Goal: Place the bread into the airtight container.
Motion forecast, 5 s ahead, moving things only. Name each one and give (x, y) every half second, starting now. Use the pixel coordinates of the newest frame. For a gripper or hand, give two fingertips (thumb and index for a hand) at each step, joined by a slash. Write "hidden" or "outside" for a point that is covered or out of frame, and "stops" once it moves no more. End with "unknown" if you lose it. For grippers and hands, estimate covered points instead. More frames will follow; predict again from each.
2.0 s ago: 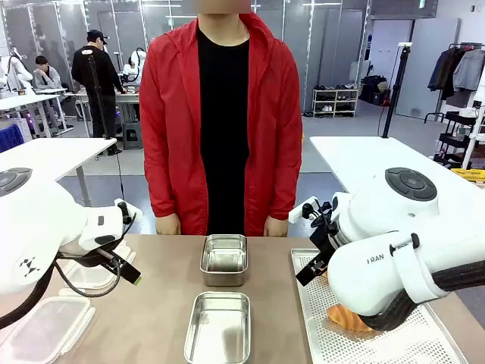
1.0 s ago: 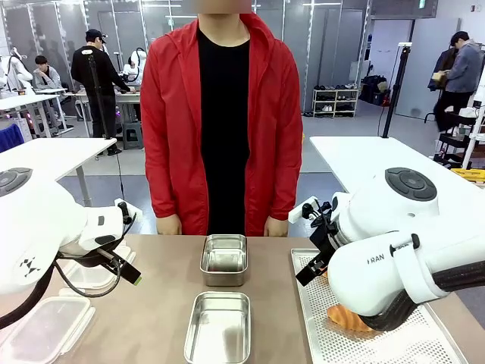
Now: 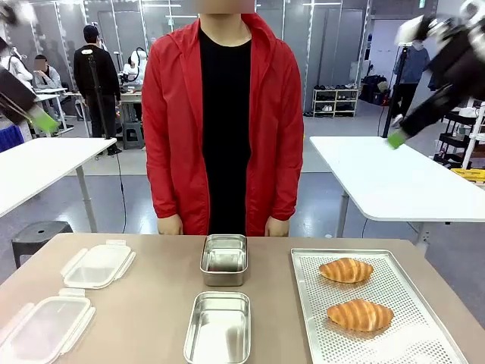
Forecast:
robot's left gripper: (47, 127)/(24, 121) outside outside outside stops
robot's right gripper: (419, 127)/(394, 143) outside outside outside outside (476, 130)/outside (398, 196)/(418, 232) (380, 257)/(395, 293) (363, 277)/(375, 311) (356, 290)/(366, 323) (358, 298)/(368, 331)

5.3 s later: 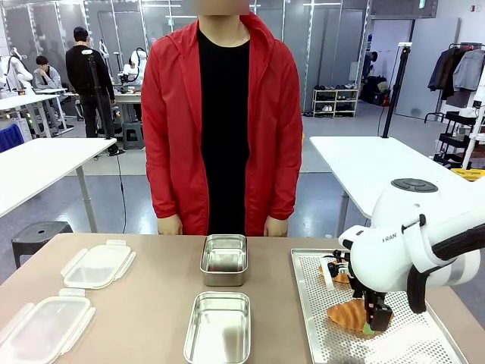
larger croissant: (360, 315) (360, 315) (354, 310) (325, 287) (297, 264) (271, 247) (256, 258) (247, 269) (242, 290) (231, 314) (224, 325)
robot's right gripper: (358, 300)/(367, 332) (358, 311)/(363, 329) (360, 312)/(364, 325) (365, 270)/(370, 282) (333, 239)/(335, 251) (263, 250)/(261, 264) (249, 262)/(246, 276) (247, 263)/(243, 276) (252, 292)/(238, 300) (234, 317)/(218, 320) (236, 321)/(208, 326)

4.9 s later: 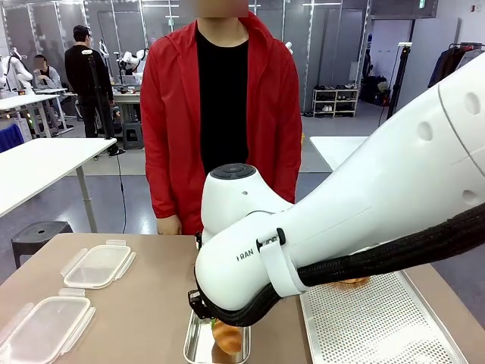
larger croissant: (224, 325) (221, 325) (223, 341) stops
translucent plastic snap lid: (44, 330) (44, 330) (44, 330) (44, 330) (44, 330) (44, 330) (44, 330) (44, 330) (44, 330) (101, 310) (200, 297)
hand on the left: (180, 238)/(175, 245) (180, 238)/(174, 245) (180, 238)/(175, 245) (181, 237)/(176, 244) (182, 236)/(177, 243) (184, 234)/(179, 241) (192, 227)/(188, 233) (167, 235)/(163, 241) (122, 282)/(109, 288) (122, 293)/(103, 302) (171, 276)/(157, 288)
hand on the right: outside outside outside outside outside outside (255, 222)/(254, 230) (261, 226)/(256, 233) (271, 257)/(263, 265) (271, 285)/(261, 300) (256, 298)/(256, 323)
robot's right gripper: (232, 323)/(212, 326) (236, 320)/(205, 325) (242, 323)/(202, 328) (241, 320)/(200, 325) (241, 320)/(200, 325) (242, 313)/(202, 318) (290, 258)/(248, 265) (437, 192)/(403, 211) outside outside outside

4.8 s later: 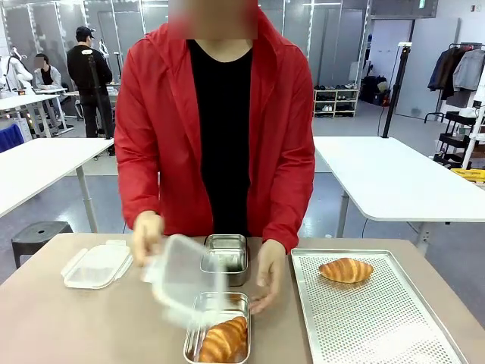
translucent plastic snap lid: (188, 281) (219, 322) (217, 326) stops
hand on the left: (158, 253)/(145, 266) (190, 311)/(177, 321) (191, 312)/(175, 326) (193, 318)/(185, 337) (197, 338)/(188, 362) (196, 336)/(200, 355) (170, 295)/(167, 311) (167, 268)/(162, 281) (178, 252)/(174, 262) (189, 236)/(185, 243) (182, 229)/(178, 235)
hand on the right: (261, 284)/(252, 311) (248, 318)/(264, 341) (249, 322)/(260, 347) (242, 316)/(250, 336) (215, 286)/(220, 311) (235, 279)/(233, 299) (307, 231)/(311, 241) (322, 217)/(329, 222) (301, 224)/(307, 230) (280, 231)/(285, 237) (264, 234)/(269, 240)
robot's right gripper: outside outside outside outside outside outside outside outside outside outside outside/(483, 170)

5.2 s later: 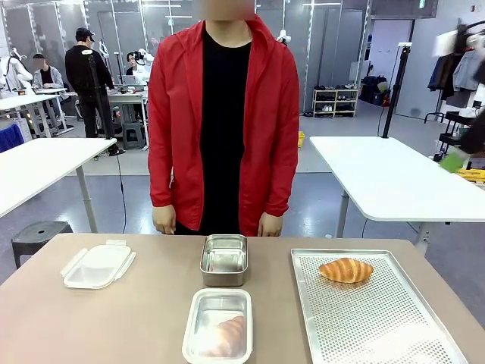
smaller croissant: (346, 270) (346, 270) (346, 270) (346, 270) (346, 270) (346, 270) (346, 270) (346, 270) (346, 270) (347, 261) (350, 249)
robot's right gripper: (463, 151)/(441, 168) (392, 157)/(378, 175) (379, 161)/(371, 178) (377, 161)/(369, 178) (363, 184)/(361, 202) (347, 214)/(350, 234) (342, 236)/(349, 256) (345, 252)/(353, 272) (343, 261)/(350, 281) (347, 270)/(351, 281) (349, 265)/(351, 272)

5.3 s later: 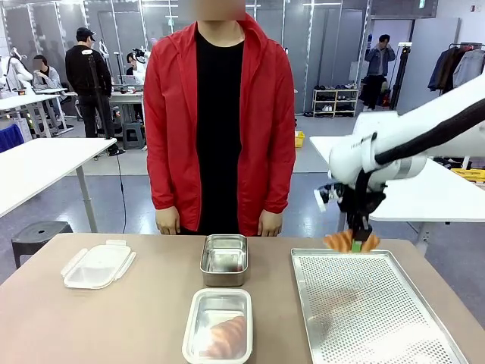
smaller croissant: (351, 242) (321, 213) (260, 212) (250, 217) (240, 222) (232, 230) (229, 241) (226, 252) (225, 259) stops
robot's right gripper: (353, 240)/(355, 247) (326, 217)/(327, 223) (266, 216)/(264, 222) (239, 226)/(236, 231) (237, 228)/(234, 234) (236, 228)/(231, 233) (232, 238)/(223, 239) (226, 256)/(213, 257) (235, 256)/(209, 258) stops

